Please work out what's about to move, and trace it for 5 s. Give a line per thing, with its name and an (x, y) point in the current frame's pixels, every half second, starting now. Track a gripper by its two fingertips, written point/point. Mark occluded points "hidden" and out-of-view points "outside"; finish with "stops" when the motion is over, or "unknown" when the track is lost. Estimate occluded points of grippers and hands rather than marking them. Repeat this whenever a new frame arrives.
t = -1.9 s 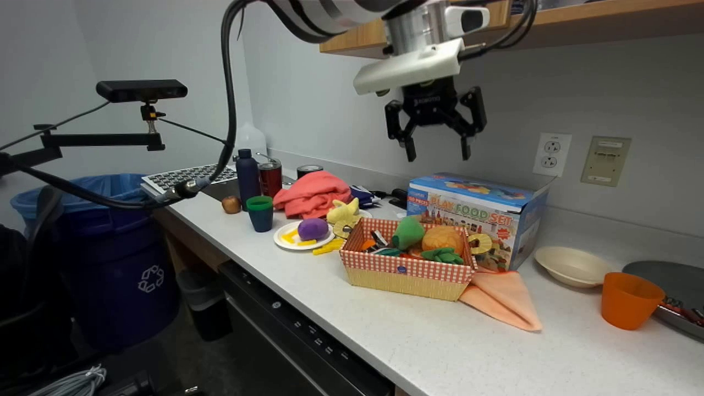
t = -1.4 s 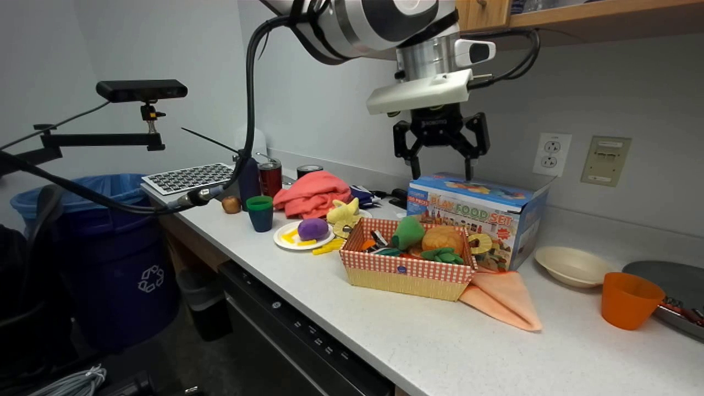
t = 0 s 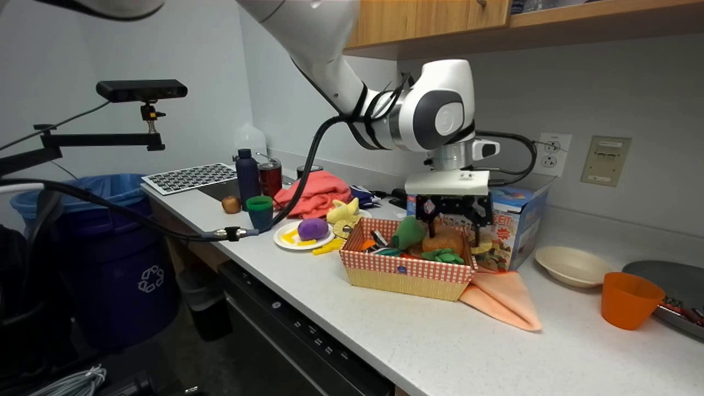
plush pineapple: (443, 246) (443, 246) (443, 246) (443, 246) (442, 246) (443, 246) (447, 249) (431, 213) (439, 149) (448, 123) (482, 82)
gripper: (475, 239)/(433, 236) (474, 252)/(433, 248) (470, 235)/(429, 238) (453, 245)/(413, 245) (459, 244)/(419, 245) (455, 247)/(430, 248) (449, 248)/(440, 248) (436, 212)/(428, 212) (451, 139)/(441, 142) (457, 121)/(446, 124) (488, 87)/(476, 92)

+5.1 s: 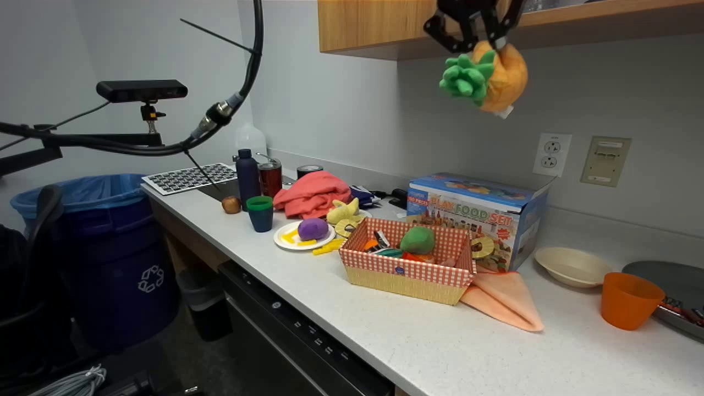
plush pineapple: (486, 77) (540, 7) hidden hidden hidden hidden hidden hidden hidden hidden hidden
gripper: (499, 73)/(487, 78) outside outside outside outside outside outside outside outside outside outside

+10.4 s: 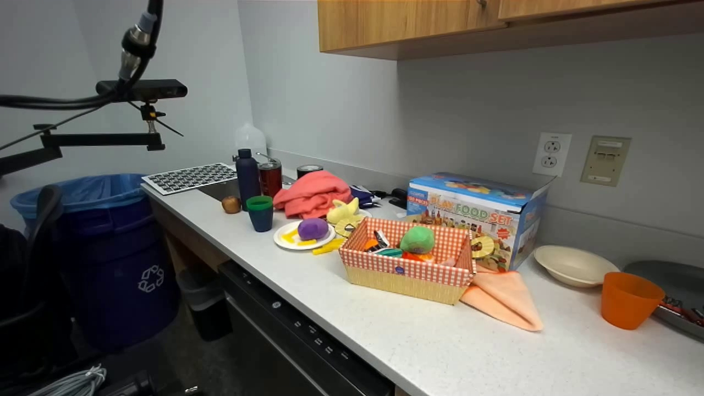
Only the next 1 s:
wooden cabinet door: (561, 6) (577, 8) (577, 8)

